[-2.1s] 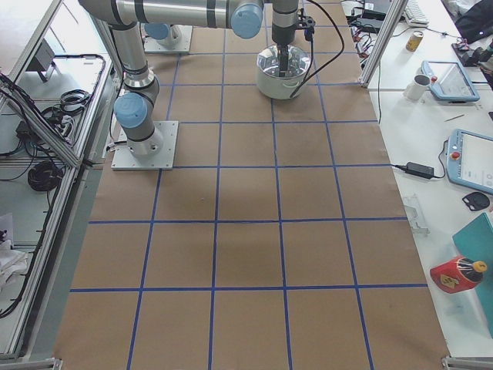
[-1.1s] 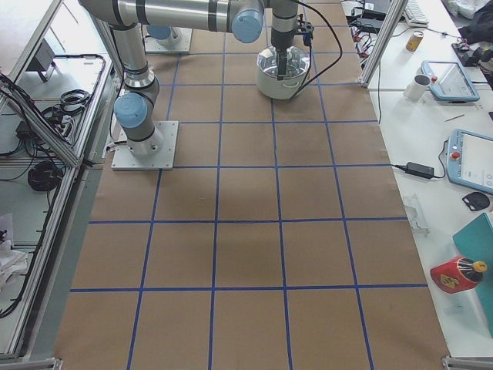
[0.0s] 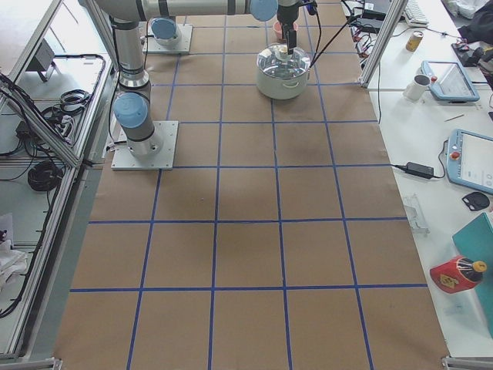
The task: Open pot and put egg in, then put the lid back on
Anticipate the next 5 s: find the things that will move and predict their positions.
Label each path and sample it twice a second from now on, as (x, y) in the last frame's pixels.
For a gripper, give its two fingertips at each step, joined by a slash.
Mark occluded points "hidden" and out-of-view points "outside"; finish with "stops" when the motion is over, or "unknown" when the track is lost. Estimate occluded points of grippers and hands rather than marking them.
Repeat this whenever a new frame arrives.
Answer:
glass pot lid: (283, 62) (283, 62) (283, 62) (283, 62) (283, 62) (283, 60) (287, 58) (298, 59) (306, 78) (307, 95) (308, 111)
robot's left gripper: (291, 4)/(295, 13) (287, 15)/(291, 24) (284, 22)/(287, 32) (282, 26)/(285, 35) (281, 29)/(284, 36) (281, 30)/(284, 37) (282, 29)/(285, 37) (282, 29)/(285, 37) (283, 30)/(286, 38) (283, 32)/(286, 40) (283, 35)/(285, 40)
robot's right gripper: (283, 36)/(288, 49) (277, 40)/(283, 53) (276, 46)/(282, 58) (279, 48)/(285, 60) (279, 49)/(285, 60) (280, 52)/(284, 59) (282, 46)/(286, 52) (295, 49)/(299, 56) (302, 75)/(306, 82) (302, 91)/(308, 99) (304, 102)/(309, 110)

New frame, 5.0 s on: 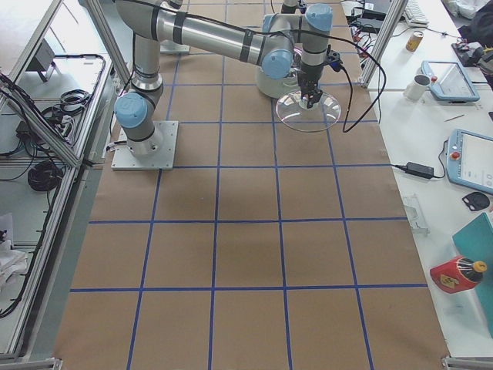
glass pot lid: (308, 111) (307, 114) (307, 116) (308, 118) (308, 119) (308, 120) (307, 121) (307, 123) (307, 124) (307, 124) (306, 116)
robot's left gripper: (283, 35)/(285, 40) (283, 32)/(285, 36) (283, 17)/(285, 22) (284, 6)/(287, 11) (283, 19)/(286, 23) (283, 43)/(286, 47) (286, 59)/(289, 64) (285, 66)/(288, 71) (283, 69)/(285, 74) (283, 69)/(286, 74) (284, 51)/(289, 60)
robot's right gripper: (304, 101)/(309, 109) (303, 104)/(308, 112) (303, 105)/(308, 113) (303, 106)/(308, 115) (303, 109)/(309, 117) (302, 111)/(308, 119) stops

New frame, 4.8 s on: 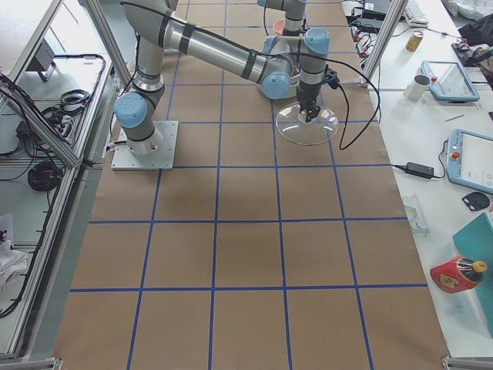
glass pot lid: (307, 124) (304, 98) (296, 69) (287, 51) (284, 54) (282, 57) (280, 59) stops
robot's left gripper: (284, 60)/(288, 67) (285, 31)/(289, 39) outside/(296, 6) outside outside outside outside outside stops
robot's right gripper: (303, 114)/(308, 122) (304, 104)/(309, 112) (295, 60)/(298, 68) (285, 41)/(288, 48) (280, 44)/(282, 51) (279, 47)/(281, 54) (278, 49)/(280, 56) (278, 50)/(281, 57) stops

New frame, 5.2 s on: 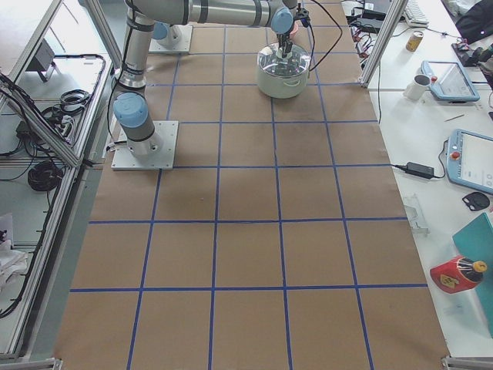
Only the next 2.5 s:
robot's right gripper: (281, 51)/(284, 58) (280, 48)/(286, 59) (279, 40)/(285, 53) (290, 58)/(292, 73) (292, 65)/(291, 80) (286, 58)/(286, 74)

